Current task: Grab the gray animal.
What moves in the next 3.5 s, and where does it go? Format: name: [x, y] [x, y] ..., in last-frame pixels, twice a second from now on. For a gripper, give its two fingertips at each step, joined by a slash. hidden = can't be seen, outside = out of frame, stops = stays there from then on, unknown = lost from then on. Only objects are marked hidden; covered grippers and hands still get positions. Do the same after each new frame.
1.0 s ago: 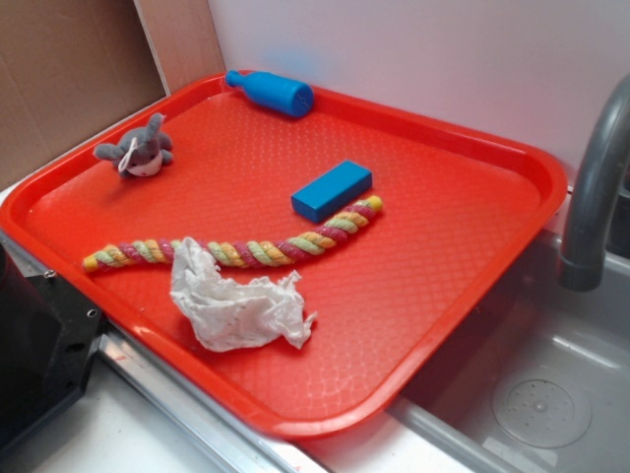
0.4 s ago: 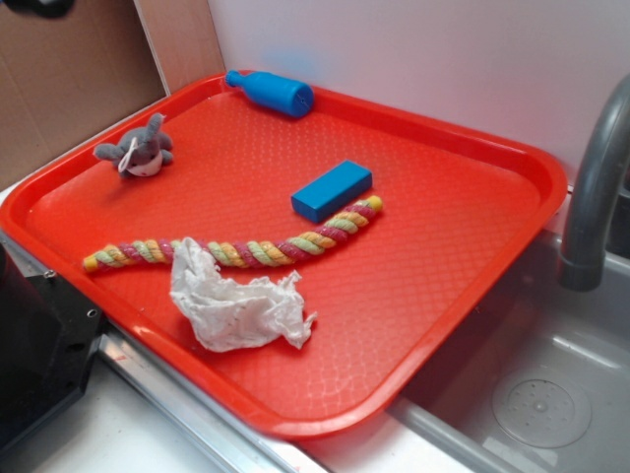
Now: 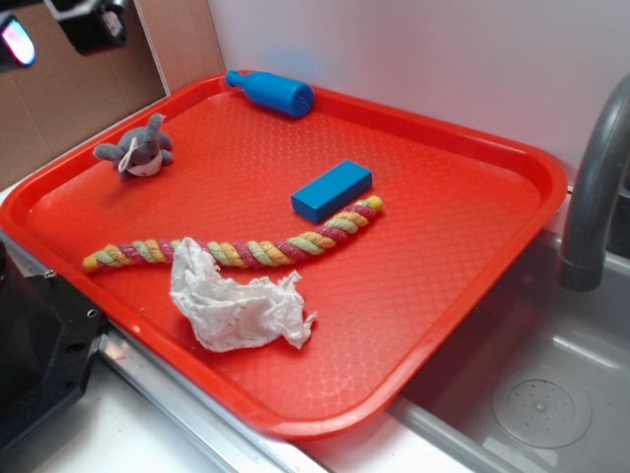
gray plush animal: [138, 150] [138, 150] [142, 151] [147, 159] [126, 187] hidden hidden hidden
black robot gripper: [23, 65]/[102, 48] [45, 115]/[116, 93] [90, 149]/[155, 129] [116, 168]/[186, 152] [100, 201]/[170, 194] outside outside outside

